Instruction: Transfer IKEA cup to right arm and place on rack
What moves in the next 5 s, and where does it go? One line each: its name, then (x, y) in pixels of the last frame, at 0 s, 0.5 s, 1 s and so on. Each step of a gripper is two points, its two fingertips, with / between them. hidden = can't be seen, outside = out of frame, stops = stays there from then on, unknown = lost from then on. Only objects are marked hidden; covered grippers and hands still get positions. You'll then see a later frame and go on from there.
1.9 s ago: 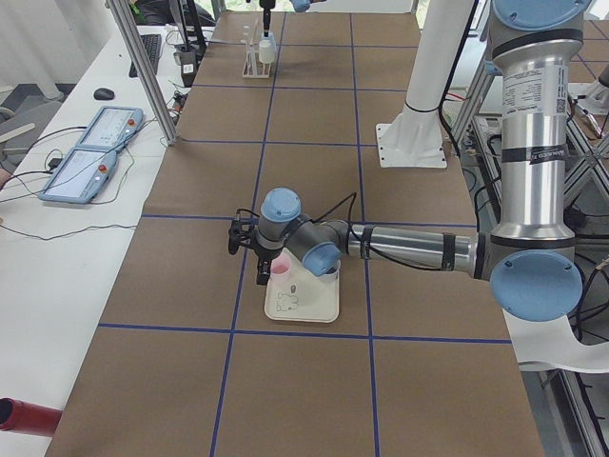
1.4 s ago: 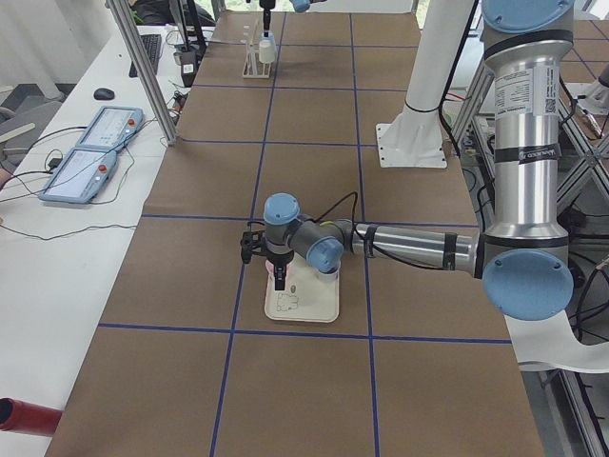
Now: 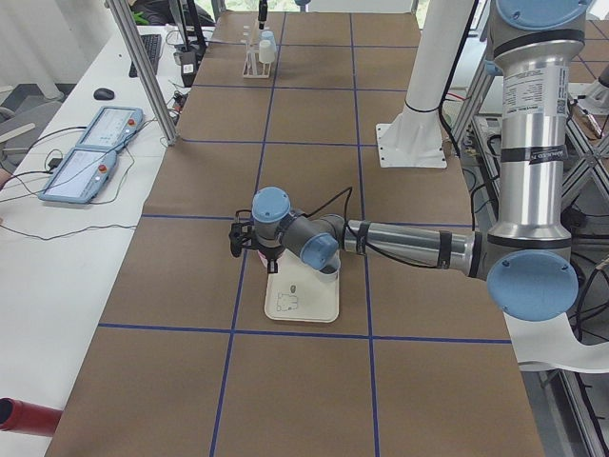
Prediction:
pink cup: (270, 257) hidden hidden hidden hidden (328, 40) stops
robot's left gripper: (273, 264)/(273, 263) (268, 232)/(268, 231) (271, 166)/(271, 165) (293, 107)/(293, 106) (324, 68)/(323, 67) (335, 52)/(335, 52) (338, 47)/(338, 46) stops
robot's right gripper: (262, 31)/(261, 23) (265, 26)/(267, 22) (275, 29)/(279, 33) (295, 33)/(297, 46) (315, 31)/(315, 52) (324, 23)/(324, 48) (330, 18)/(330, 45) (334, 18)/(334, 46) (334, 20)/(334, 47) stops

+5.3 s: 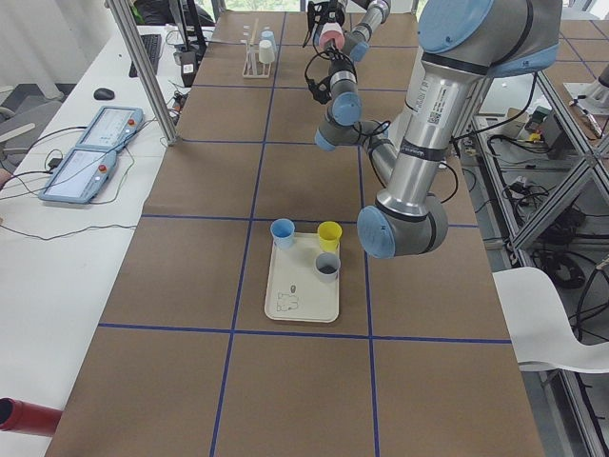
pink cup: (331, 36) (308, 42) (293, 34) (283, 19) (275, 5) (272, 6) (267, 11) (265, 14) (265, 16) stops
robot's left gripper: (341, 55)/(333, 42) (313, 77)/(301, 54) (283, 117)/(274, 91) (273, 137)/(265, 111) (270, 140)/(262, 114) stops
robot's right gripper: (332, 23)/(331, 43) (312, 26)/(311, 42) (283, 24)/(283, 32) outside/(273, 3) (278, 1)/outside (274, 4)/outside (269, 9)/(268, 4) (264, 14)/(264, 9) stops

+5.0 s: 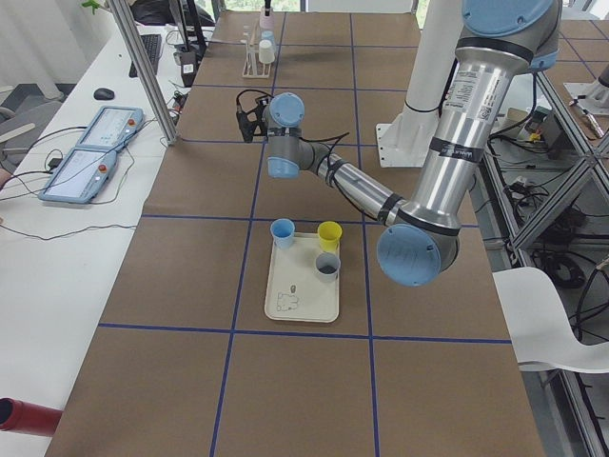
pink cup: (265, 19) (267, 22) (268, 25) (268, 28) stops
robot's left gripper: (268, 139)/(260, 112) (268, 140)/(260, 113) (267, 140)/(259, 113) (267, 140)/(259, 113) (263, 145)/(257, 117) (263, 186)/(264, 159) (273, 239)/(279, 214) (305, 285)/(311, 259) (317, 296)/(324, 270) (325, 294)/(332, 269) (329, 284)/(331, 276)
robot's right gripper: (268, 17)/(268, 12) (270, 21)/(269, 16) (271, 26)/(270, 20) (271, 30)/(270, 24) (270, 30)/(269, 23) (265, 29)/(264, 22) stops

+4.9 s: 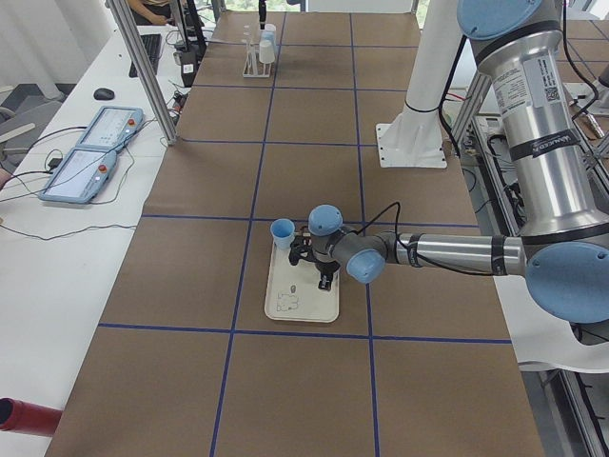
grey cup: (327, 268) hidden hidden hidden hidden hidden (298, 64) (307, 48) (314, 39) (318, 36) (320, 34)
robot's left gripper: (327, 290)/(331, 274) (334, 272)/(334, 271) (311, 266)/(311, 264) (279, 209)/(279, 208) (275, 139)/(274, 138) (293, 96)/(292, 94) (300, 72)/(299, 70) (314, 51)/(313, 50) (324, 42)/(323, 41) (327, 38)/(326, 37) (329, 36)/(328, 35)
robot's right gripper: (263, 30)/(262, 23) (262, 30)/(261, 23) (259, 32)/(260, 26) (260, 40)/(264, 36) (265, 37)/(271, 42) (284, 28)/(287, 42) (303, 23)/(304, 44) (314, 17)/(313, 42) stops

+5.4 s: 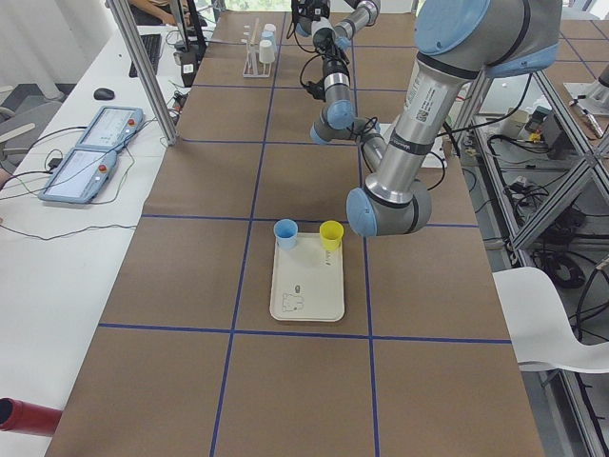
grey cup: (323, 33) (319, 33) (306, 36) (277, 41) (261, 30) (245, 19) (236, 17) (237, 24) (239, 29) (240, 32) (242, 37)
robot's left gripper: (331, 36)/(329, 35) (332, 42)/(318, 33) (316, 72)/(300, 56) (282, 96)/(271, 75) (262, 119)/(255, 93) (247, 140)/(244, 112) (244, 146)/(241, 119) (244, 147)/(240, 119) (245, 150)/(241, 122) (245, 151)/(241, 124) (247, 155)/(244, 128)
robot's right gripper: (318, 20)/(317, 42) (318, 21)/(317, 41) (307, 24)/(306, 42) (274, 33)/(273, 43) (246, 17)/(247, 17) (238, 13)/(239, 8) (232, 15)/(234, 11) (235, 25)/(237, 21) (236, 30)/(238, 25) (238, 33)/(240, 28) (239, 36)/(241, 31)

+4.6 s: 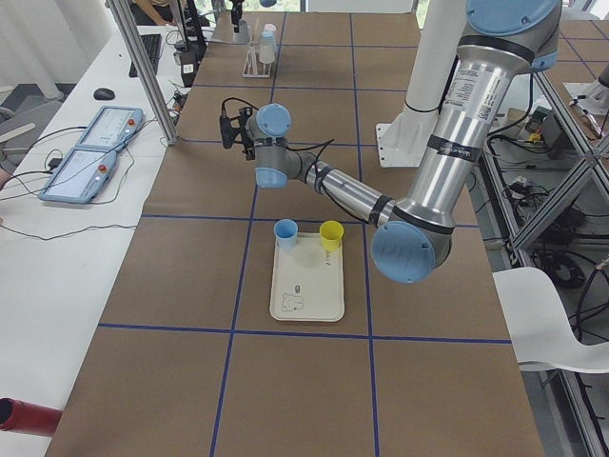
grey cup: (241, 32) (242, 38) (244, 43) stops
robot's left gripper: (245, 151)/(241, 124) (248, 159)/(245, 131) (256, 199)/(259, 173) (276, 231)/(281, 205) (312, 247)/(313, 222) (330, 247)/(330, 223) (336, 253)/(335, 230) (337, 252)/(336, 239) (338, 232)/(338, 231) (323, 199)/(322, 198) (302, 131)/(302, 130)
robot's right gripper: (238, 34)/(240, 29) (239, 37)/(241, 31) (239, 38)/(242, 30) (238, 36)/(240, 28) (236, 33)/(239, 26) (236, 32)/(240, 25) (237, 32)/(240, 25) (238, 33)/(242, 26) (238, 32)/(241, 26) (242, 42)/(249, 37) (271, 48)/(279, 49)

